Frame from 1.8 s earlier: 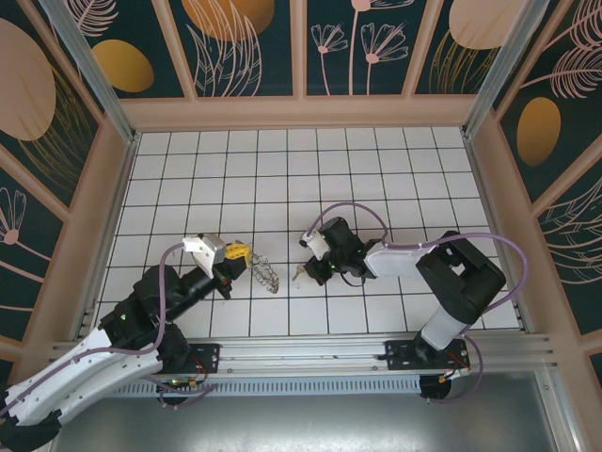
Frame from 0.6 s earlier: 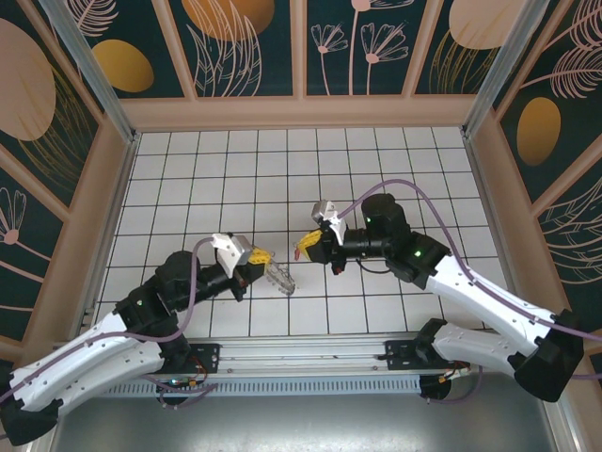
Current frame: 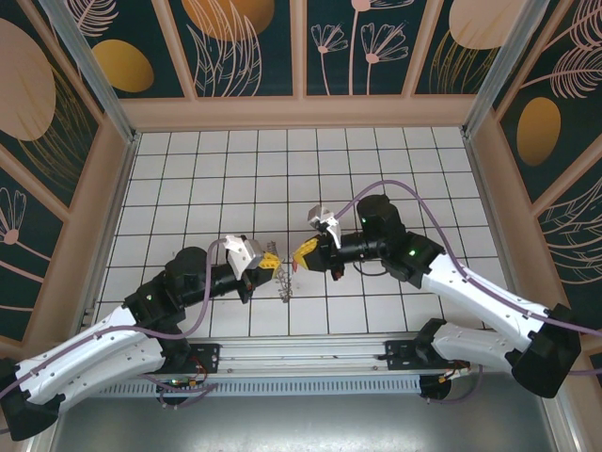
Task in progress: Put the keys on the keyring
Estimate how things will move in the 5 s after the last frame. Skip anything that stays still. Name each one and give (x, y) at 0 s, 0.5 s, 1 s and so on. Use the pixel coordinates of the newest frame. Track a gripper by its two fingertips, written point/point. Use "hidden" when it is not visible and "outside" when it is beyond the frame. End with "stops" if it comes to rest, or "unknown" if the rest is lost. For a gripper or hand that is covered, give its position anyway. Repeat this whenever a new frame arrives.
large metal keyring with small rings: (279, 273) (282, 272) (283, 273) (284, 274) (285, 278) (287, 279) (286, 276) (286, 277) (289, 280) (292, 283) (286, 280)
robot's right gripper: (296, 258)/(296, 258) (291, 263)/(291, 263) (289, 262)/(289, 262) (290, 261)/(290, 261) (290, 258)/(290, 258) (290, 257)/(290, 257) (289, 257)/(289, 257) (292, 259)/(292, 259) (292, 264)/(292, 264) stops

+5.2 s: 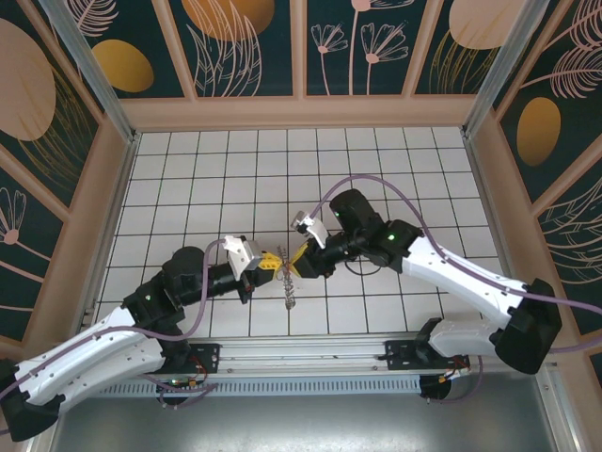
large metal keyring with small rings: (286, 279) (288, 285) (282, 291) (278, 295) (283, 290) (285, 288) (282, 289) (280, 290) (283, 282) (280, 290) (280, 293)
red-headed key: (287, 269) (281, 281) (283, 281) (284, 281) (284, 278) (287, 278) (290, 280) (291, 281) (294, 279) (291, 285) (289, 269)
robot's right gripper: (290, 268)/(292, 264) (302, 276)/(303, 256) (291, 276)/(290, 262) (284, 278)/(282, 269) (283, 275)/(283, 275) (285, 262)/(285, 262) (286, 272)/(286, 272) (284, 273)/(284, 273) (286, 266)/(286, 266) (282, 274)/(282, 274) (281, 274)/(281, 272)

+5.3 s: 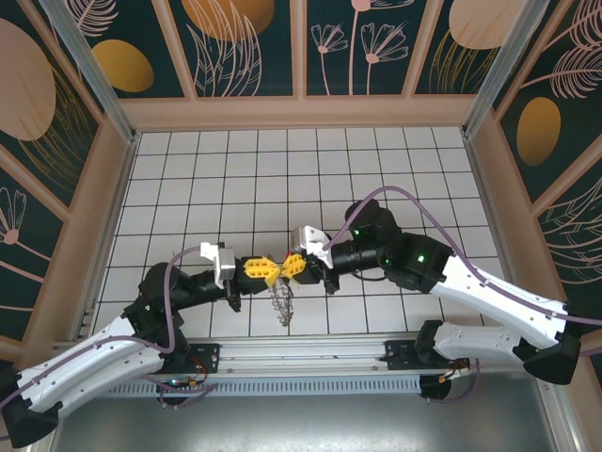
large metal keyring with small rings: (280, 293) (280, 284) (286, 285) (283, 288) (278, 283) (278, 276) (280, 278) (283, 279) (282, 282) (281, 285) (280, 287)
red-headed key: (288, 258) (291, 281) (293, 284) (291, 281) (288, 277) (290, 269) (290, 270) (290, 270) (288, 274) (287, 278) (286, 279)
robot's left gripper: (279, 268)/(279, 268) (287, 256)/(289, 264) (285, 259)/(288, 268) (285, 269)/(285, 269) (281, 266)/(281, 266) (278, 259)/(278, 259) (278, 260)/(278, 260) (278, 262)/(278, 262) (277, 265)/(277, 265) stops
robot's right gripper: (284, 271)/(284, 271) (288, 268)/(288, 268) (292, 271)/(292, 271) (291, 272)/(291, 272) (286, 273)/(286, 268) (290, 276)/(290, 271) (289, 270)/(289, 270) (288, 273)/(288, 263) (299, 269)/(302, 251) (285, 276)/(285, 259) (281, 272)/(281, 272)

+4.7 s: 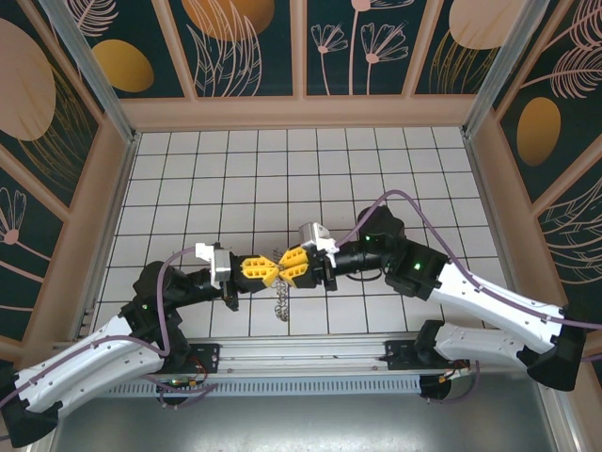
robot's left gripper: (278, 268)/(278, 268) (278, 256)/(281, 267) (277, 254)/(283, 269) (286, 264)/(286, 267) (280, 265)/(280, 265) (274, 260)/(274, 260) (283, 256)/(284, 259) (284, 262)/(286, 269) (279, 272)/(279, 272) stops
robot's right gripper: (281, 274)/(280, 266) (283, 268)/(283, 268) (290, 267)/(290, 267) (291, 272)/(291, 272) (289, 267)/(289, 267) (284, 262)/(284, 262) (288, 266)/(288, 266) (289, 274)/(289, 274) stops

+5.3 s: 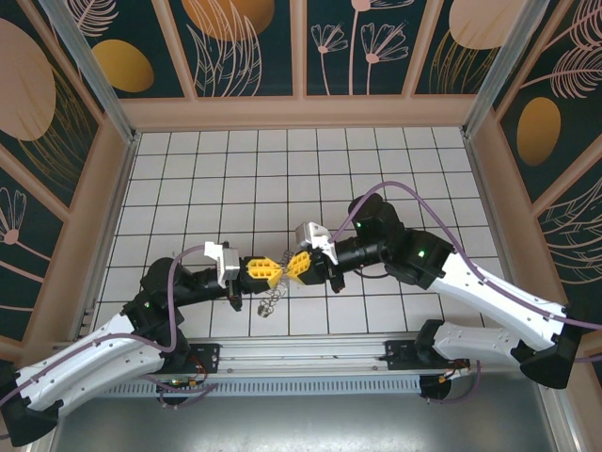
large metal keyring with small rings: (276, 285) (281, 288) (287, 284) (289, 286) (287, 294) (289, 288) (290, 288) (288, 291) (281, 293) stops

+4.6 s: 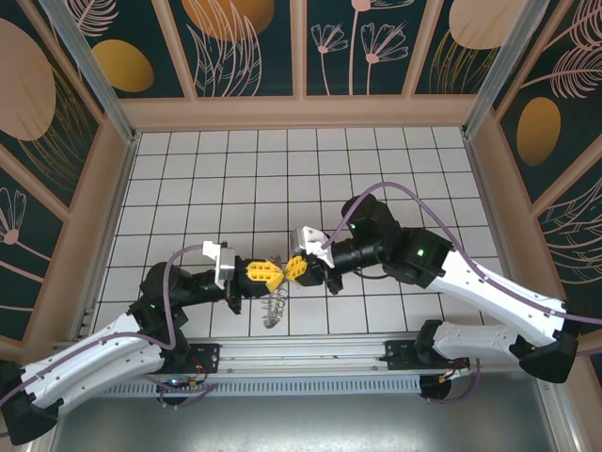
large metal keyring with small rings: (275, 294) (280, 293) (281, 291) (282, 289) (281, 285) (280, 283) (283, 285) (282, 292) (281, 290) (278, 291) (280, 286)
red-headed key: (283, 285) (285, 285) (285, 283) (286, 282) (285, 279) (285, 277) (287, 279) (285, 285) (285, 278) (283, 272) (286, 264)

